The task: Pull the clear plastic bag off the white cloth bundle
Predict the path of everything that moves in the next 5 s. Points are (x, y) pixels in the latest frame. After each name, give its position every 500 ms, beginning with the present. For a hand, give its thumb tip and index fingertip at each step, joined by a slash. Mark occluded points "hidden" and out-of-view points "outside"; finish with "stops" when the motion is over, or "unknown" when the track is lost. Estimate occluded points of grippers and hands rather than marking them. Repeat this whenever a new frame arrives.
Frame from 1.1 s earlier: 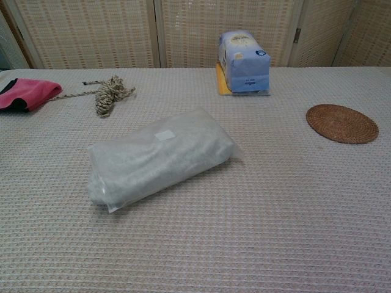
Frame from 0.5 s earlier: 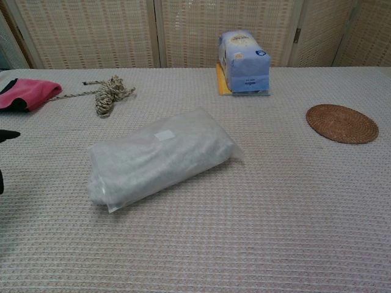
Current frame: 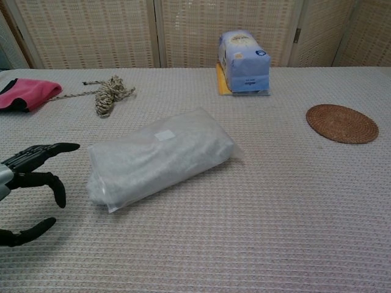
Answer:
left robot hand: (54, 220)/(62, 206) (82, 214)/(91, 196) (91, 212)/(98, 193) (100, 202)/(101, 193) (103, 201)/(103, 195) (107, 206)/(106, 200) (109, 200)/(108, 194) (106, 194)/(105, 188) (102, 189)/(101, 183) (100, 184)/(99, 179) (96, 179)/(96, 174)
right robot hand: outside outside outside outside outside (370, 159)/(351, 128) (279, 156)/(277, 141) (250, 153)/(249, 140) (235, 150)/(235, 137) (232, 146)/(234, 139) (234, 141)/(237, 137)

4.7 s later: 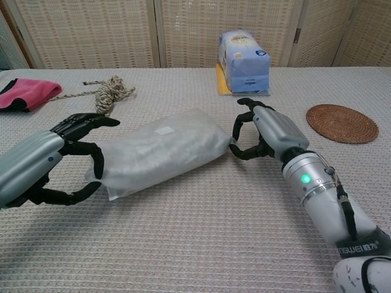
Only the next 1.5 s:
clear plastic bag: (162, 151) (167, 149) (211, 129) (256, 123)
white cloth bundle: (158, 154) (161, 152) (144, 151) (98, 173)
left robot hand: (99, 183)/(98, 178) (95, 177)/(94, 172) (53, 150)/(53, 145) (0, 130)/(1, 125)
right robot hand: (231, 145)/(235, 140) (236, 139)/(239, 134) (275, 113)/(279, 109) (326, 92)/(331, 87)

